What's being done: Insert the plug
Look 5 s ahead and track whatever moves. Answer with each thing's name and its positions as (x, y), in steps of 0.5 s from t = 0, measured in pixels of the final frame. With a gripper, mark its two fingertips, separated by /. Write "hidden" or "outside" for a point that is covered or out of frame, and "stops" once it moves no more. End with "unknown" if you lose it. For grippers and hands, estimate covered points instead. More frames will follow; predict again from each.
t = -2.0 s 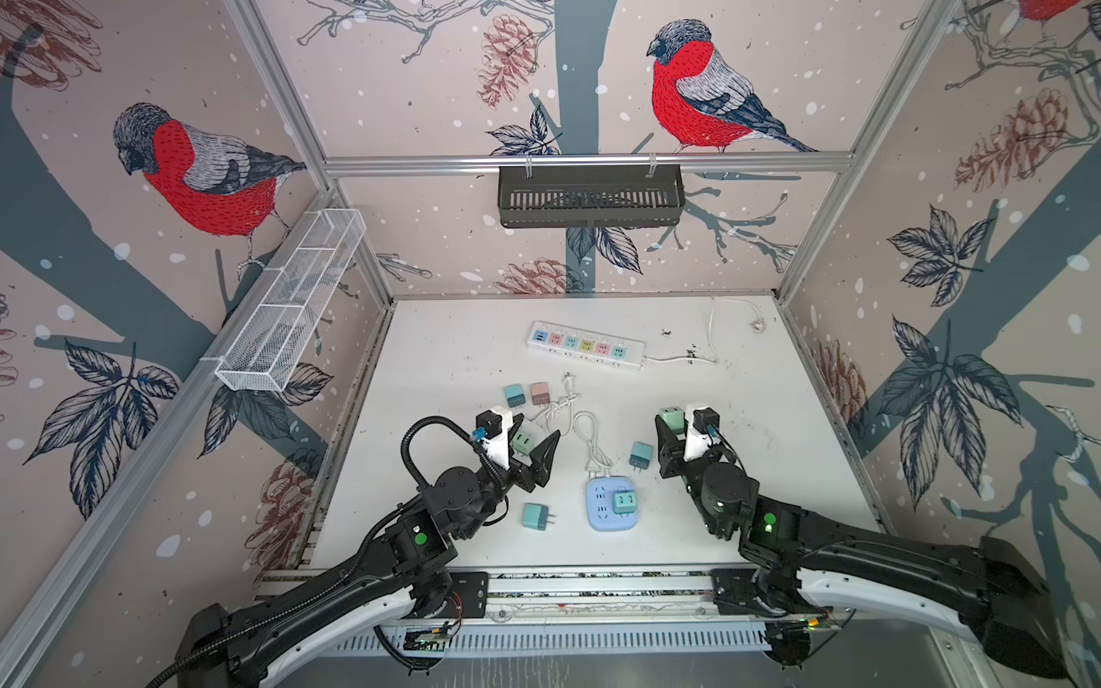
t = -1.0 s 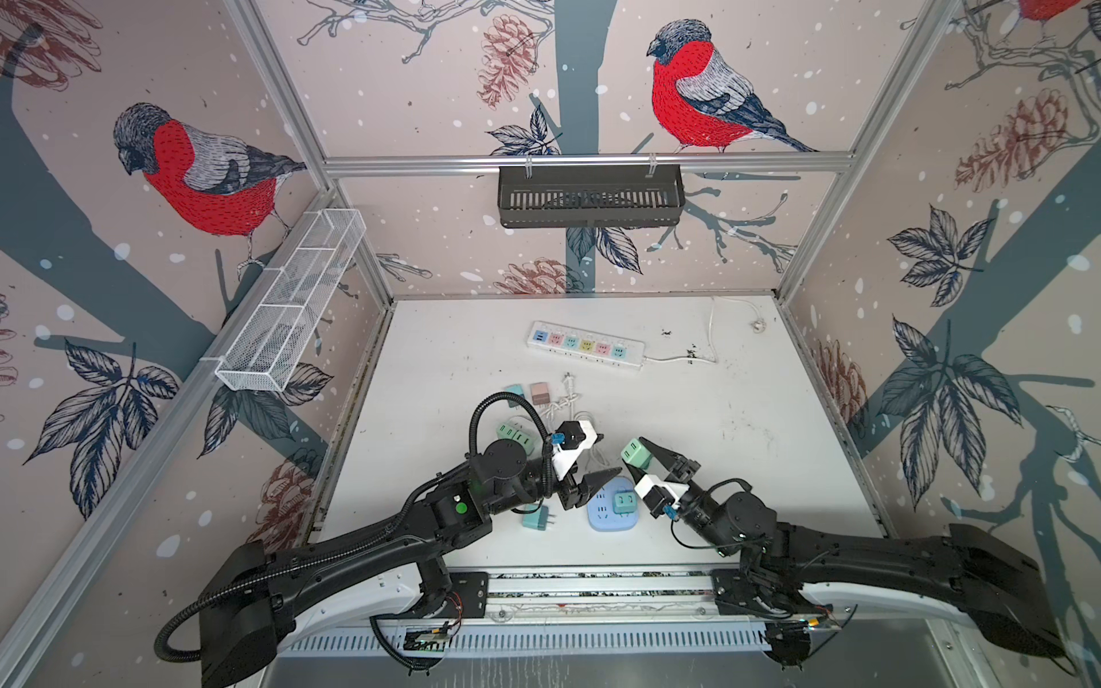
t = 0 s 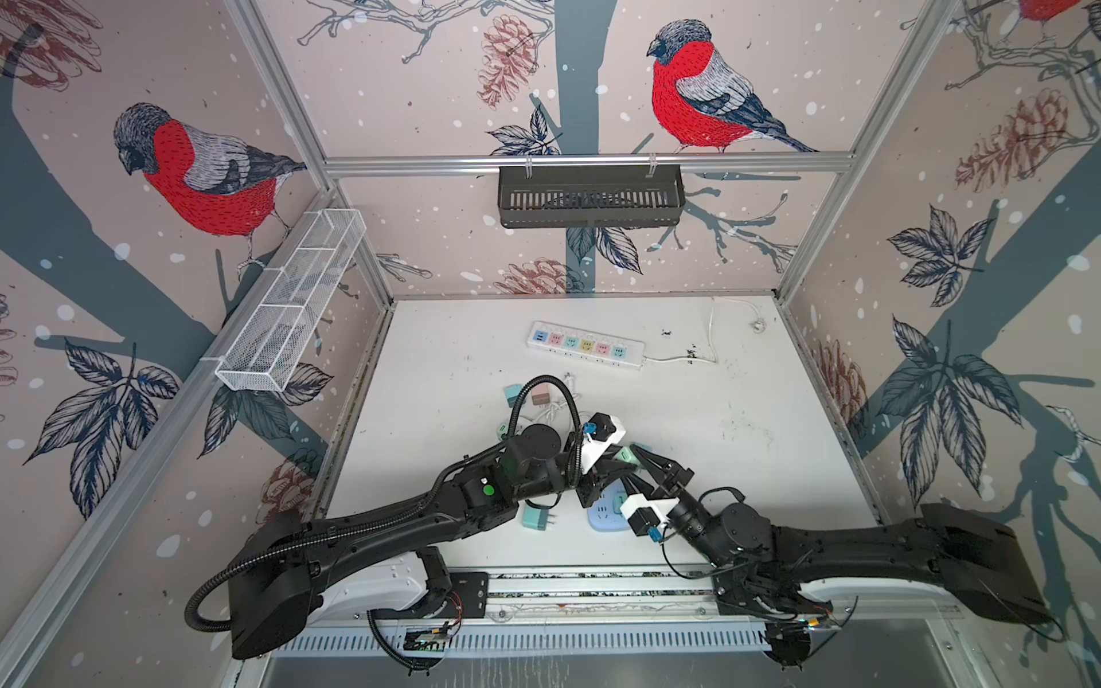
light green plug: (626, 458) (606, 442) hidden hidden hidden hidden hidden hidden hidden hidden hidden
robot's left gripper: (628, 453)/(633, 462) (602, 438)/(611, 451) (569, 426)/(578, 438) (581, 449)/(587, 463) (593, 478)/(595, 493) (599, 491)/(601, 506) (604, 493)/(605, 508) (603, 494)/(606, 509) (604, 498)/(606, 512) (610, 497)/(613, 511) (616, 496)/(619, 510)
robot's right gripper: (616, 465)/(630, 448) (614, 482)/(646, 441) (701, 425)/(755, 402) (719, 404)/(762, 396) (695, 406)/(735, 402) (685, 412)/(725, 408) (679, 416)/(718, 411) stops

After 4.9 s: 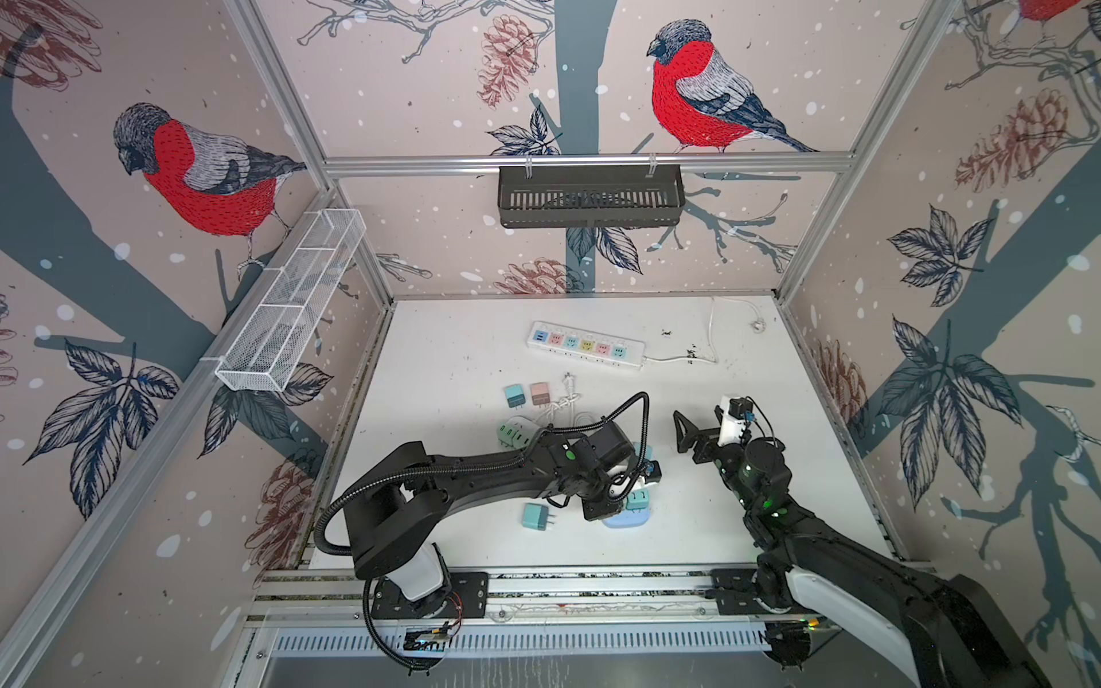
blue square socket block: (626, 501) (653, 514) (676, 514) (696, 506) stops
teal plug: (643, 456) hidden hidden (698, 447) stops
long white power strip: (585, 344) (585, 344) (585, 344) (585, 344) (585, 344) (585, 344) (585, 344) (589, 350) (592, 356) (597, 363) (605, 374)
robot's left gripper: (615, 495)/(618, 509) (638, 510)/(639, 525) (679, 510)/(679, 524) (688, 484)/(688, 517) (654, 442)/(662, 495) (532, 371)/(571, 389) (520, 323)/(559, 321) (522, 310)/(556, 305) (538, 332)/(569, 330) (550, 355)/(580, 357) (560, 376)/(591, 380)
robot's right gripper: (676, 413)/(715, 408) (681, 409)/(720, 406) (714, 401)/(753, 414) (720, 397)/(756, 415) (721, 399)/(756, 416) (697, 381)/(728, 393) (640, 347)/(667, 351) (621, 335)/(649, 339) (618, 342)/(647, 345) (632, 362)/(661, 366) (648, 380)/(678, 385)

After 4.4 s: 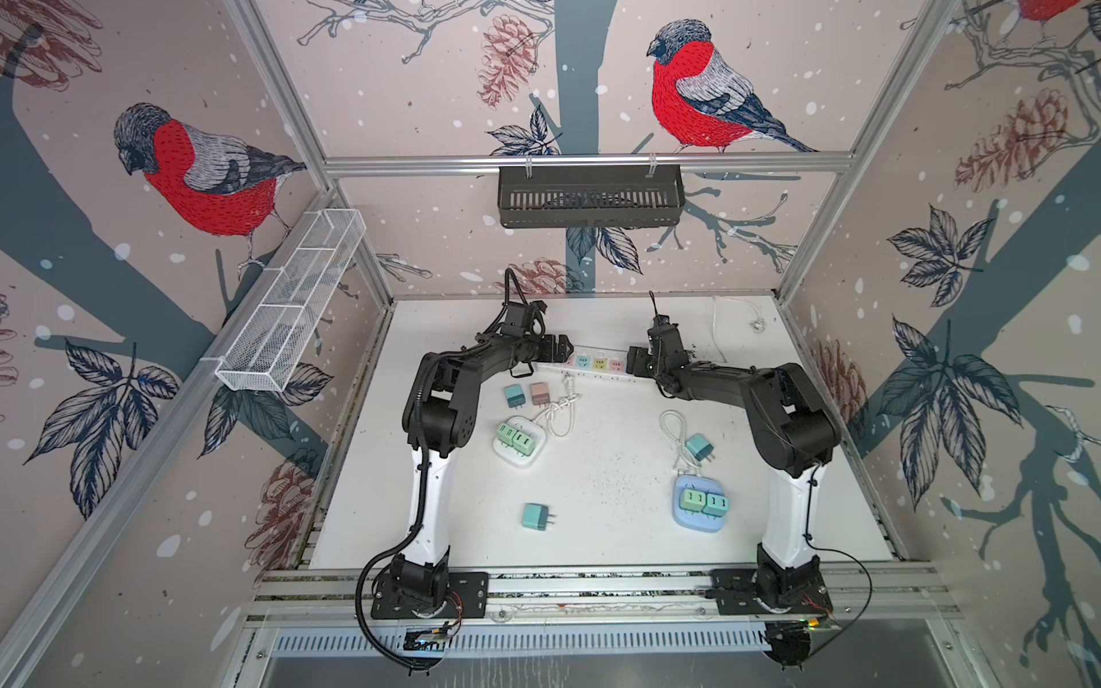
long white power strip: (595, 361) (603, 372) (611, 382) (619, 392) stops
robot's left gripper: (545, 349)/(575, 349) (559, 373)/(590, 377) (556, 353)/(590, 359) (526, 361)/(564, 377) (514, 349)/(555, 369) (517, 349)/(557, 370) (521, 351)/(560, 374) (521, 351)/(560, 374) (524, 352)/(562, 376) stops
robot's right gripper: (626, 356)/(655, 359) (646, 380)/(676, 384) (673, 360)/(704, 368) (700, 395)/(729, 405) (705, 431)/(733, 442) (701, 451)/(730, 462) (695, 446)/(726, 457) (707, 430)/(738, 444) (700, 431)/(727, 443) (696, 430)/(715, 437) (690, 406)/(709, 411)

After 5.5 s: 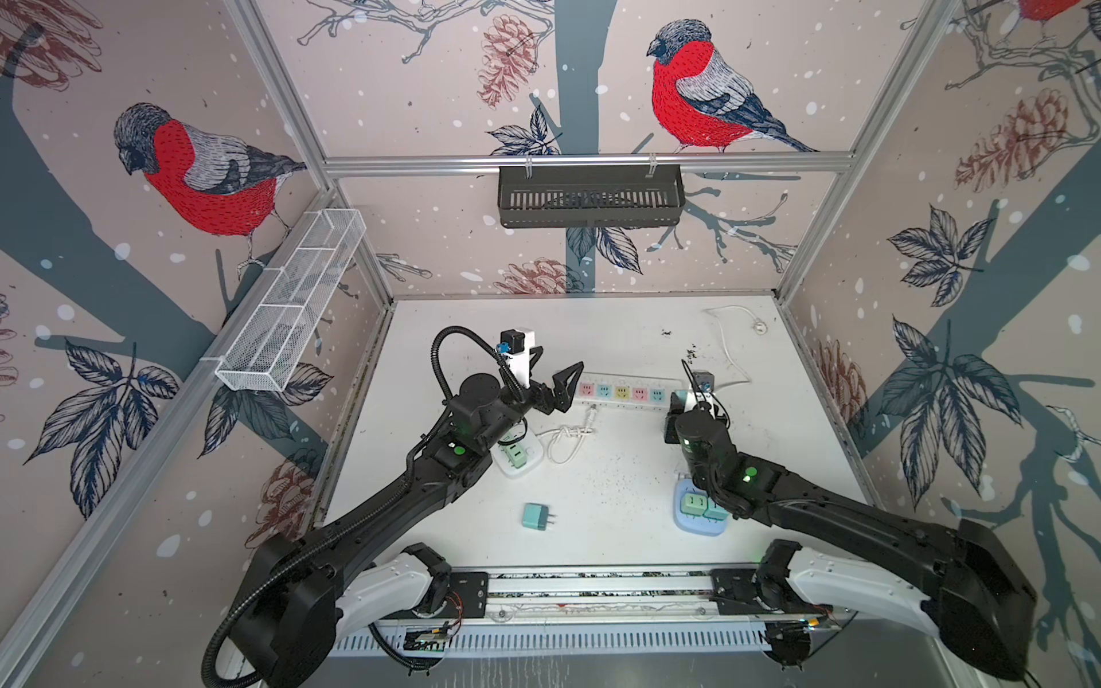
teal plug: hidden hidden (664, 405) (646, 419) (635, 425) (633, 423) (629, 419) (624, 416) hidden hidden hidden
robot's left gripper: (543, 348)/(582, 364) (539, 358)/(578, 388) (565, 370)/(593, 413) (595, 390)/(612, 440) (626, 401)/(636, 447) (641, 410)/(646, 431) (645, 414)/(649, 429) (615, 402)/(622, 416) (630, 377)/(635, 391) (645, 368)/(649, 381) (654, 365)/(655, 378)
robot's right gripper: (673, 395)/(694, 396) (659, 399)/(681, 395) (652, 402)/(673, 393) (632, 424)/(649, 408) (622, 428)/(638, 412) (621, 428)/(637, 412) (624, 433)/(649, 409) (657, 440)/(704, 410) (747, 397)/(793, 400) (740, 406)/(775, 427) (730, 404)/(762, 424)

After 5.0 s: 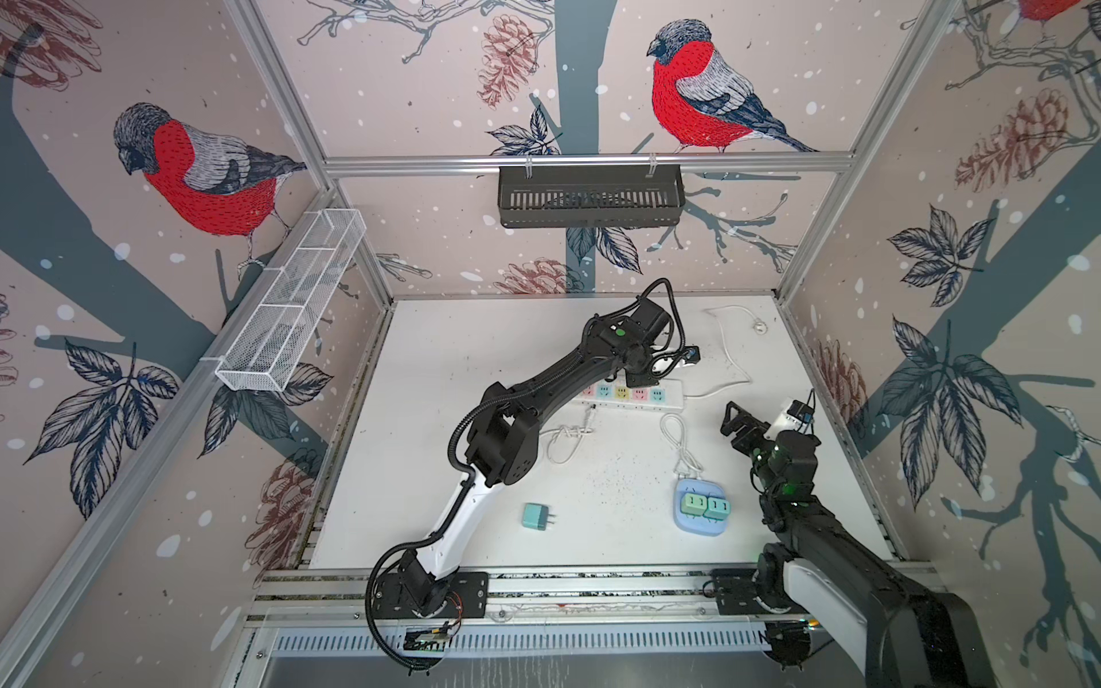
robot's left gripper: (654, 365)/(655, 378) (661, 375)/(661, 387) (664, 383)/(664, 394) (663, 383)/(663, 395) (657, 386)/(658, 398) (647, 391)/(648, 403) (651, 385)/(651, 396) (657, 372)/(658, 383) (662, 362)/(664, 374) (657, 372)/(659, 384) (653, 380)/(655, 391)
robot's right gripper: (730, 404)/(762, 424) (730, 404)/(762, 423) (730, 404)/(762, 423) (730, 404)/(762, 422) (730, 403)/(761, 422) (729, 403)/(761, 421) (728, 403)/(760, 421) (730, 403)/(759, 420) (692, 362)/(708, 372) (663, 359)/(678, 367) (653, 363)/(668, 370)

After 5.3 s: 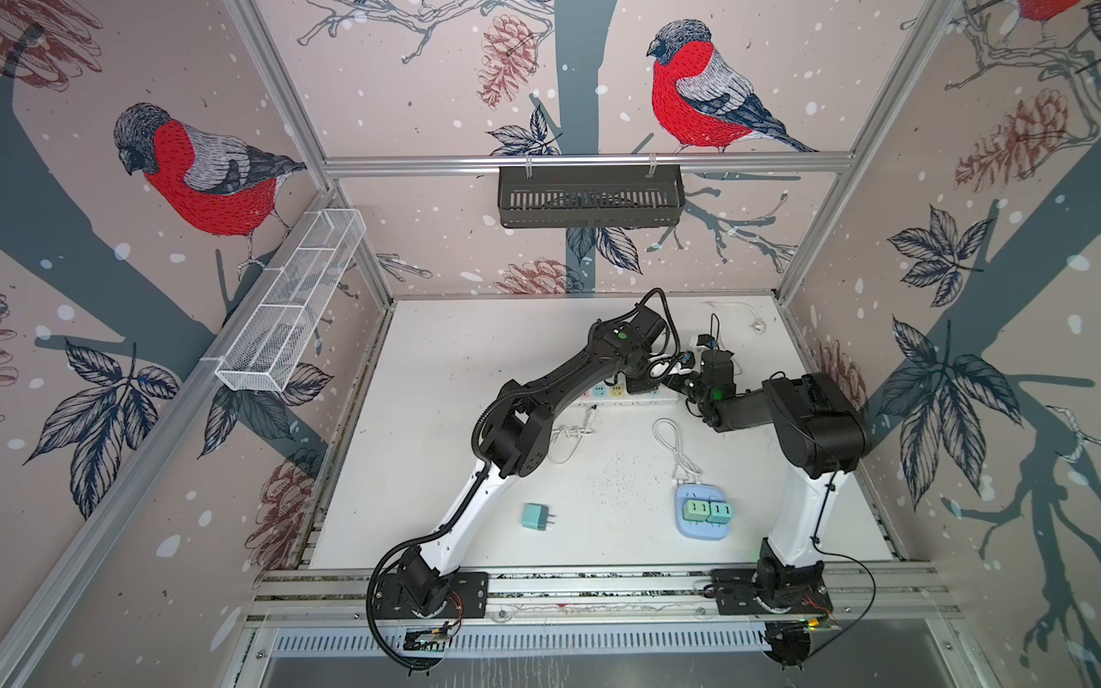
robot's left gripper: (654, 377)/(655, 388) (656, 378)/(658, 389) (652, 382)/(654, 393) (648, 382)/(651, 393) (651, 346)/(659, 385) (565, 370)/(599, 404) (478, 398)/(523, 392) (427, 437)/(470, 418) stops
robot's right gripper: (654, 363)/(668, 369) (654, 365)/(665, 371) (652, 367)/(663, 373) (682, 361)/(693, 369) (704, 348)/(723, 359) (659, 383)/(688, 380) (608, 473)/(634, 444) (555, 517)/(575, 474) (526, 538)/(539, 496) (525, 539)/(535, 504) (536, 529)/(542, 509)

